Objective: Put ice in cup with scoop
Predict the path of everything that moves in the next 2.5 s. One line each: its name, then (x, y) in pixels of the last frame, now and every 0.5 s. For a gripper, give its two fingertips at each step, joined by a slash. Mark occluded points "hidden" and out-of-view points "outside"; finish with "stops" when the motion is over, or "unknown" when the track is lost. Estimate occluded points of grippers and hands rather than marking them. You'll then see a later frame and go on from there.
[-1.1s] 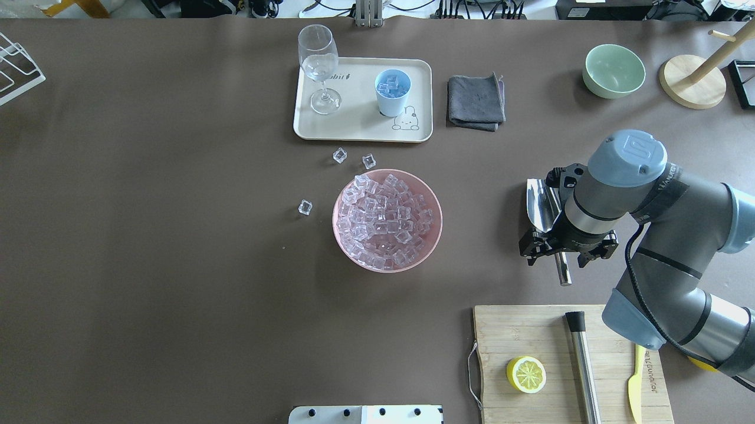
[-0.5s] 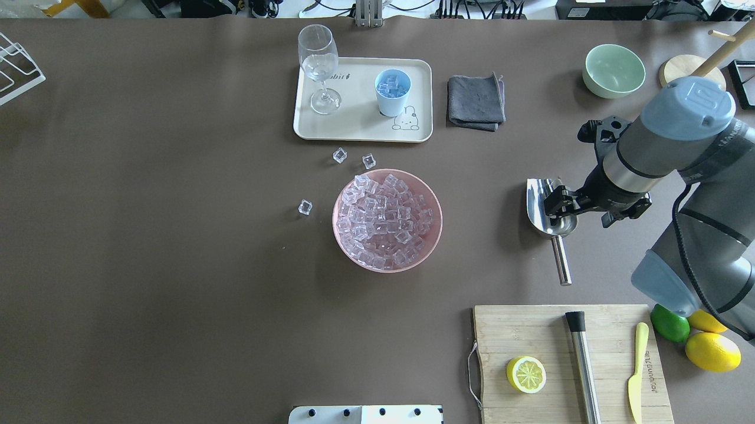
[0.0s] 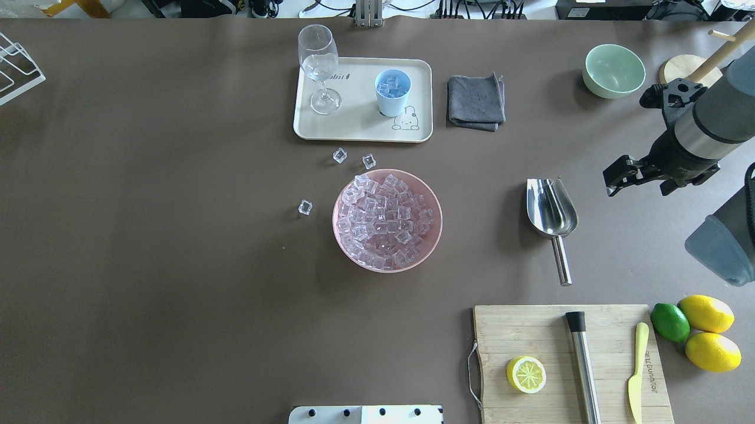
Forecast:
robot's right gripper: (607, 193)/(656, 192) (719, 186)/outside outside outside stops

